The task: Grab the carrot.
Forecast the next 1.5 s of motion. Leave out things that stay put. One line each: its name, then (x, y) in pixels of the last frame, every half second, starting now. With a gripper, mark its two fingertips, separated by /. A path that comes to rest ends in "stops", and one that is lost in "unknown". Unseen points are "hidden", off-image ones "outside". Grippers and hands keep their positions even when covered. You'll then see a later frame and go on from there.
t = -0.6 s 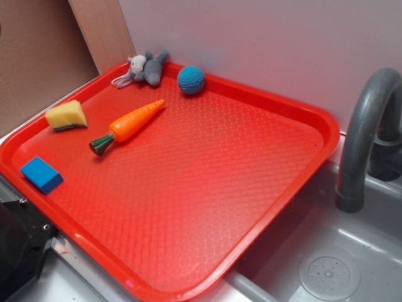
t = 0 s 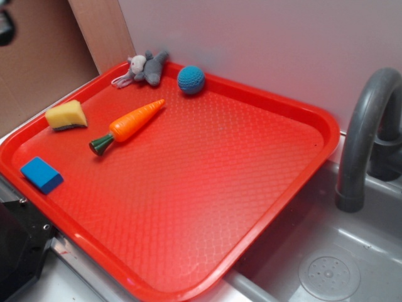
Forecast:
robot's right gripper: outside/(11, 38) (72, 45)/(105, 51) (109, 119)/(139, 133) (116, 129)/(139, 142)

